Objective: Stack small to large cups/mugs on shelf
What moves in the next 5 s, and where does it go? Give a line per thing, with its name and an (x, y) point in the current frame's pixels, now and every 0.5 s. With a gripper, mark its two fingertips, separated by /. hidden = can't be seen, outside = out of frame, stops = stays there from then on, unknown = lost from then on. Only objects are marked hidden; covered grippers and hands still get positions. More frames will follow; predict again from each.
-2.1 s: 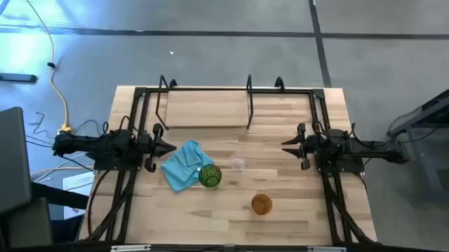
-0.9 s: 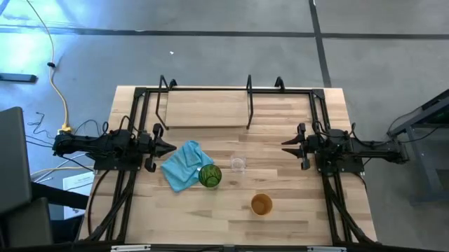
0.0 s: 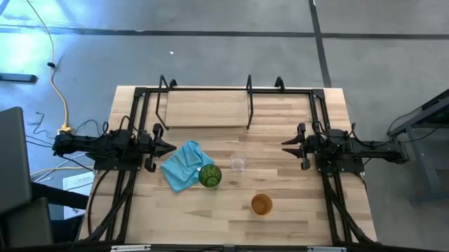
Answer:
robot's left gripper: (176, 148)/(176, 148) (175, 150)/(175, 150) (174, 149)/(174, 149) (177, 151)/(177, 151) (177, 152)/(177, 152) (173, 154)/(173, 154) (179, 149)/(179, 149) (198, 148)/(198, 148) (203, 155)/(202, 159) (204, 161)/(204, 168) (207, 161)/(206, 168)

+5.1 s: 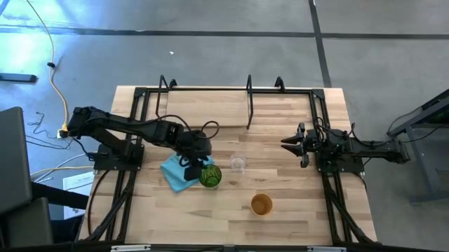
green glass tumbler: (210, 176) (210, 176) (210, 176) (208, 172) (205, 166) (202, 152) (200, 136) (194, 118) (185, 104) (180, 99) (180, 99)
robot's left gripper: (208, 160)/(208, 167) (209, 162)/(208, 169) (209, 160)/(208, 167) (208, 160)/(208, 162) (204, 156)/(204, 156) (205, 143)/(205, 143) (199, 122)/(199, 122) (190, 104)/(190, 104) (179, 90)/(179, 90) (173, 86)/(173, 86) (174, 86)/(174, 86)

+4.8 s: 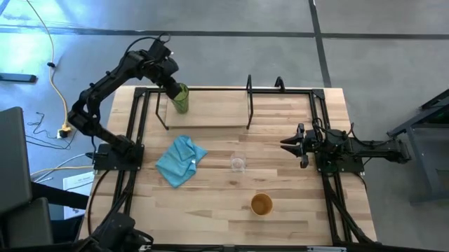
robot's left gripper: (174, 86)/(174, 86) (174, 86)/(174, 86) (173, 87)/(174, 89) (173, 85)/(175, 88) (176, 78)/(179, 81) (198, 103)/(199, 109) (214, 142)/(212, 149) (222, 166)/(220, 174) (216, 170)/(214, 177) (213, 176)/(210, 183) (198, 159)/(198, 167)
robot's right gripper: (280, 146)/(280, 142) (280, 146)/(280, 142) (280, 146)/(280, 142) (280, 146)/(280, 142) (280, 146)/(280, 142) (280, 146)/(280, 142) (280, 146)/(280, 142) (282, 149)/(281, 145) (290, 150)/(288, 146) (276, 164)/(275, 159) (265, 176)/(263, 171)

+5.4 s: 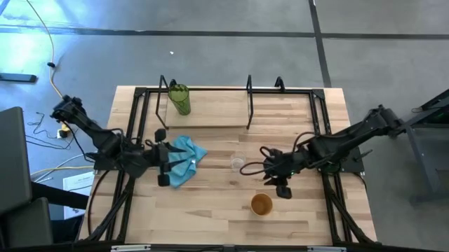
orange-brown cup: (262, 204) (262, 204) (262, 204) (261, 204) (259, 203) (257, 202) (248, 174) (234, 149) (222, 129) (213, 111) (208, 103)
robot's left gripper: (186, 151)/(187, 159) (182, 148)/(183, 155) (182, 147)/(182, 155) (181, 147)/(182, 155) (181, 147)/(182, 155) (181, 147)/(181, 154) (178, 146)/(178, 153) (170, 140)/(171, 147) (164, 135)/(165, 142) (162, 133)/(163, 139) (161, 130)/(163, 137)
robot's right gripper: (264, 185)/(263, 180) (262, 195)/(262, 191) (260, 196)/(260, 191) (259, 197)/(259, 192) (259, 195)/(259, 194) (254, 191)/(254, 191) (247, 166)/(247, 166) (233, 137)/(233, 137) (222, 117)/(222, 117) (213, 97)/(213, 97) (210, 91)/(210, 91)

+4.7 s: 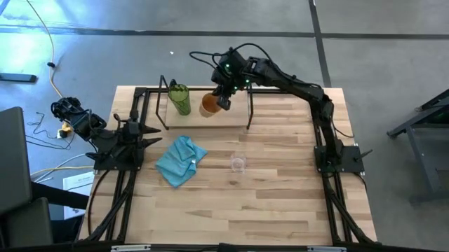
orange-brown cup: (210, 105) (207, 102) (207, 95) (209, 97) (208, 100) stops

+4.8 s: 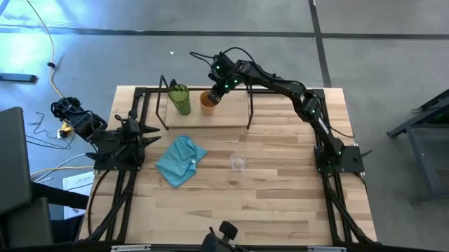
robot's right gripper: (212, 94)/(212, 93) (213, 95)/(213, 94) (211, 95)/(213, 93) (211, 95)/(213, 93) (212, 97)/(214, 94) (211, 93)/(213, 89) (213, 94)/(216, 90) (224, 97)/(226, 92) (232, 117)/(233, 111) (239, 133)/(240, 126) (241, 151)/(241, 141)

